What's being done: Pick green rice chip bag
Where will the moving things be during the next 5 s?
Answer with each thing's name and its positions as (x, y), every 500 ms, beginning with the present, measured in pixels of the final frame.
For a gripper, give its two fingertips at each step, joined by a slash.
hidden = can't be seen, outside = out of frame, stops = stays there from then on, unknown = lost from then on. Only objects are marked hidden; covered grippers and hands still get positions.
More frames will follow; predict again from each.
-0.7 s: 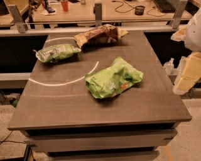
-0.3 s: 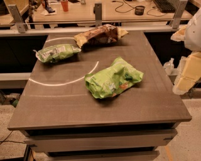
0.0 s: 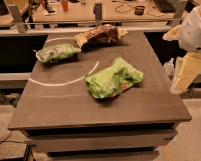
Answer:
robot gripper: (163, 38)/(173, 92) (159, 37)/(175, 92) (153, 34)/(175, 88) (148, 33)/(174, 83) (144, 38)/(171, 82) (137, 43)/(165, 85) (130, 49)/(159, 87) (120, 49)/(150, 87) (112, 50)/(143, 85) (106, 51)/(137, 85) (108, 58)/(131, 84)

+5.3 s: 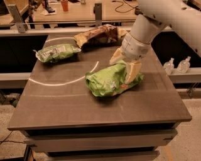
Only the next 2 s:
green rice chip bag: (114, 79) (114, 79) (115, 75) (117, 70) (118, 65)
robot gripper: (111, 63)/(127, 82) (114, 65)/(126, 82) (116, 61)/(126, 76) (118, 55)/(126, 67) (121, 48)/(126, 58)

